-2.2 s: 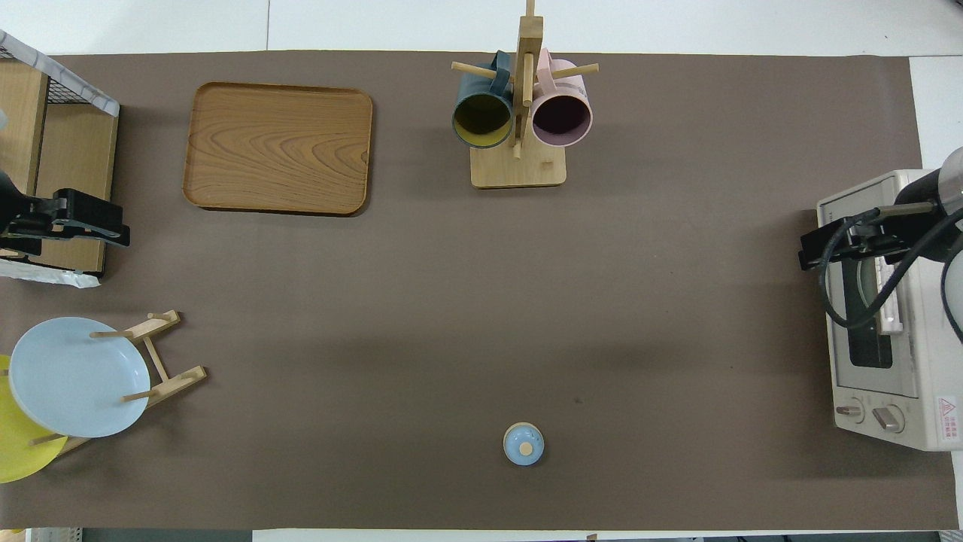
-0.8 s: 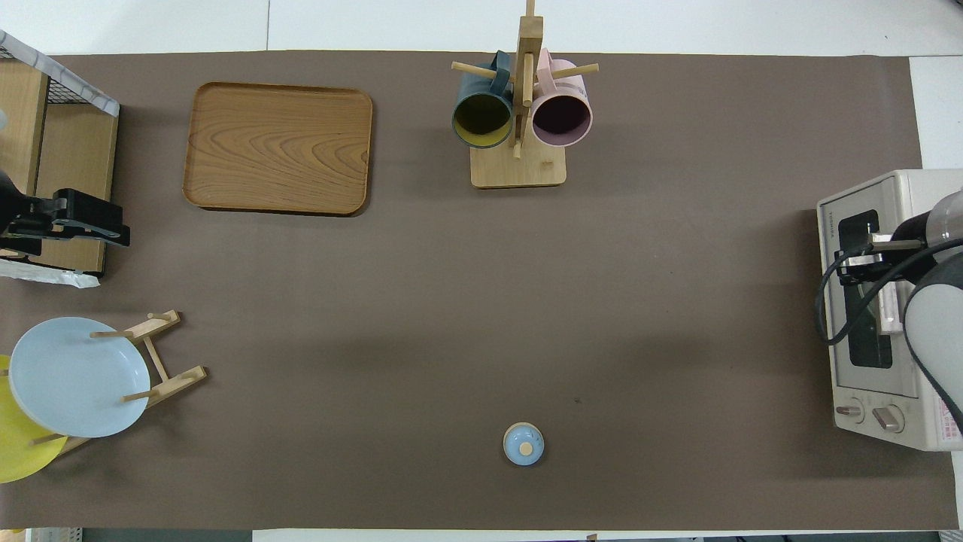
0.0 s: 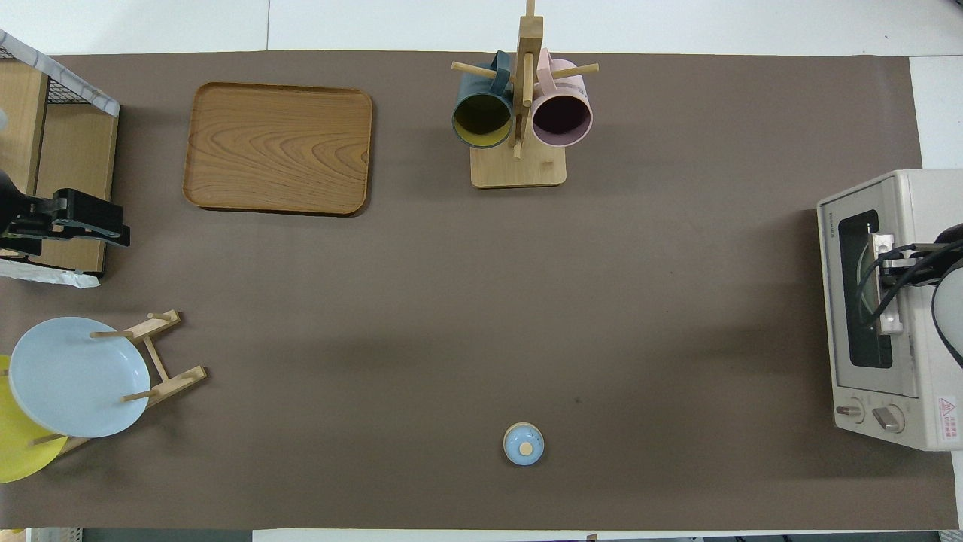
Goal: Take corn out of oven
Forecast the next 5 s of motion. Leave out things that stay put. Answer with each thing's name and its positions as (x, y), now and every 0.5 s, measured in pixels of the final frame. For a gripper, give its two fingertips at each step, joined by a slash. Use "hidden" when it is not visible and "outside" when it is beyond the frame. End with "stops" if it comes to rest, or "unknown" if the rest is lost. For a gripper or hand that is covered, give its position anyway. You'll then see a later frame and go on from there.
oven door with glass window: (868, 286) (868, 286) (852, 287) (827, 290) (803, 293) (789, 294) (783, 294) stops
robot's right gripper: (891, 280)/(890, 280) (890, 281)/(889, 281) (864, 282)/(863, 282) (810, 284)/(810, 284) (754, 285)/(754, 285) (734, 287)/(734, 287) (727, 289)/(727, 289) (721, 292)/(721, 292) (720, 294)/(719, 294) (739, 287)/(732, 288) (812, 294)/(776, 297)

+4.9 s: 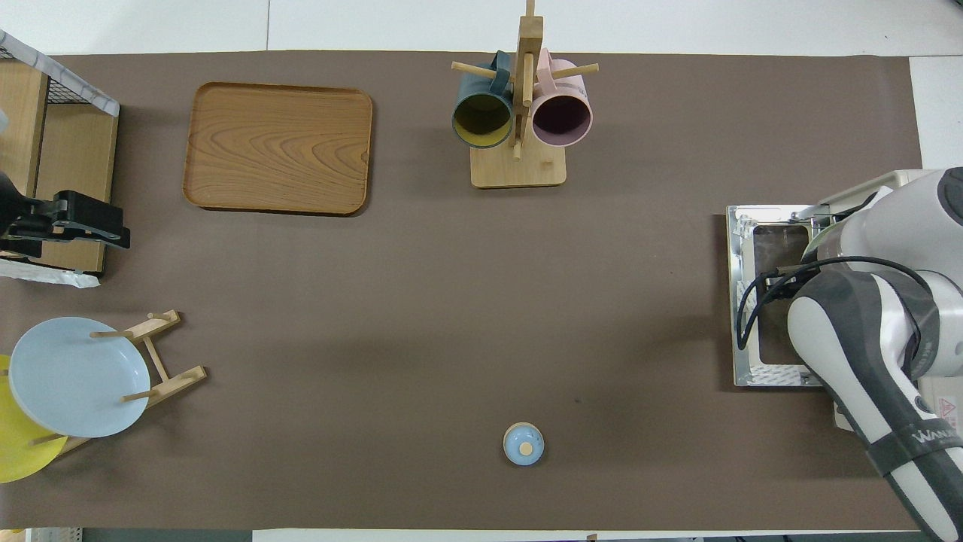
pale green plate: hidden hidden (859, 281) (844, 284) (819, 275) hidden (515, 307) (506, 303) stops
yellow corn cob: hidden hidden (856, 271) hidden hidden hidden (530, 310) (517, 306) stops
robot's left gripper: (120, 236)/(36, 245) (120, 236)/(36, 245) (120, 236)/(36, 245) (120, 236)/(36, 245) (120, 236)/(36, 246) (120, 236)/(36, 246) (120, 236)/(36, 246) (120, 236)/(36, 246) (121, 231)/(38, 240) (196, 230)/(119, 234) (371, 242)/(304, 242)
robot's right gripper: (803, 294)/(767, 297) (822, 294)/(793, 298) (809, 300)/(794, 302) (805, 306)/(802, 307) (708, 290)/(706, 291) (535, 315)/(533, 315) (465, 321)/(463, 321) (458, 317)/(453, 318) (463, 299)/(448, 301) (588, 280)/(587, 280) (691, 296)/(690, 296)

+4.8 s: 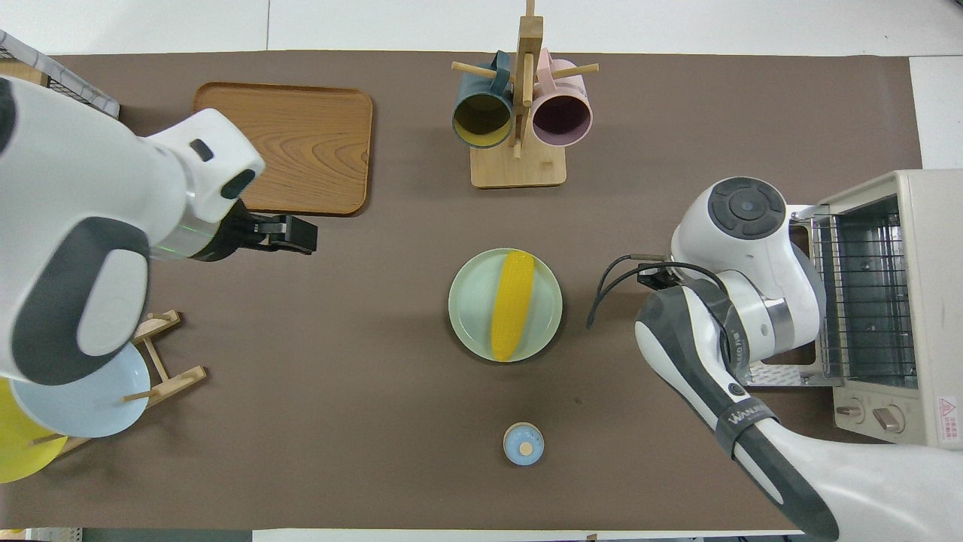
oven door with glass window: (781, 295) (781, 295) (781, 295) (793, 293) (852, 288) (868, 286) stops
yellow corn cob: (513, 306) (513, 306) (513, 306) (513, 306) (513, 306) (471, 265) (361, 199) (279, 146) (272, 130) stops
robot's left gripper: (303, 241)/(233, 239) (477, 255)/(417, 254) (520, 277)/(466, 272) (536, 291)/(483, 285) (535, 300)/(490, 298) (513, 274)/(480, 275) (376, 181)/(342, 188) (294, 134)/(263, 141) (290, 124)/(261, 130) (293, 116)/(246, 124) (207, 113)/(143, 121)
robot's right gripper: (670, 291)/(669, 291) (713, 299)/(712, 299) (725, 301)/(724, 301) (748, 297)/(748, 297) (870, 292)/(869, 292) (887, 292)/(886, 292) (874, 291)/(873, 291) (863, 278)/(809, 287) (879, 263)/(803, 273) (867, 256)/(789, 264) (869, 254)/(791, 263)

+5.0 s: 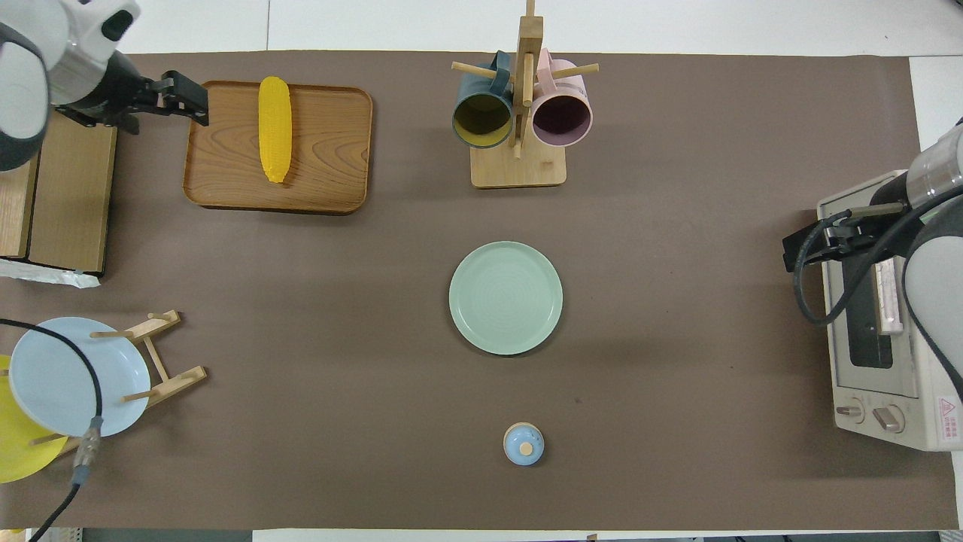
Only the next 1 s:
robot's left gripper: (197, 116)/(131, 124) (110, 197)/(28, 208) (117, 249)/(37, 261)

